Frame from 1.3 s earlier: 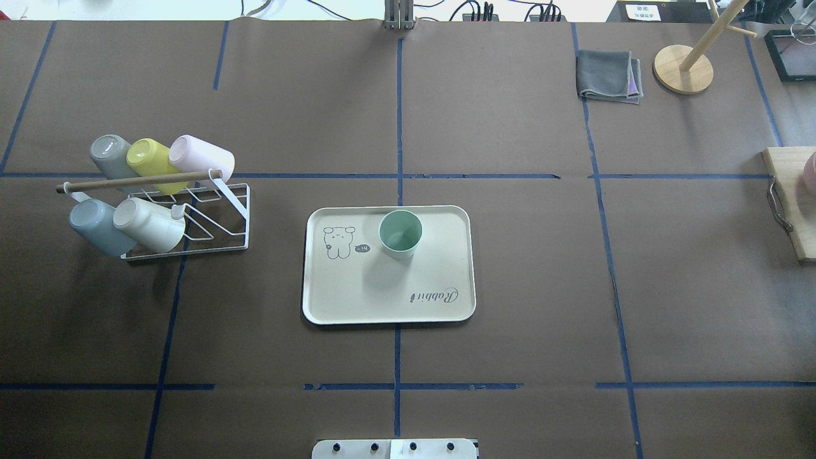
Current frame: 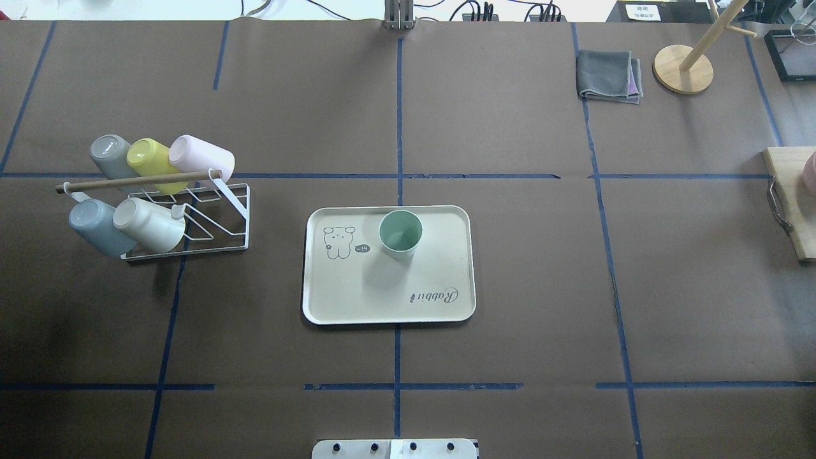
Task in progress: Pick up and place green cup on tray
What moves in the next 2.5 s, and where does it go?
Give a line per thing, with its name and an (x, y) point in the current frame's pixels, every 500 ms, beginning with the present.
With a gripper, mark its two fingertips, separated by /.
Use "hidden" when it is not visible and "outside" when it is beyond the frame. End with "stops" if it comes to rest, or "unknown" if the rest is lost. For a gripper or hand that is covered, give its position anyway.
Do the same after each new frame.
robot's right gripper: (813, 223)/outside outside outside outside stops

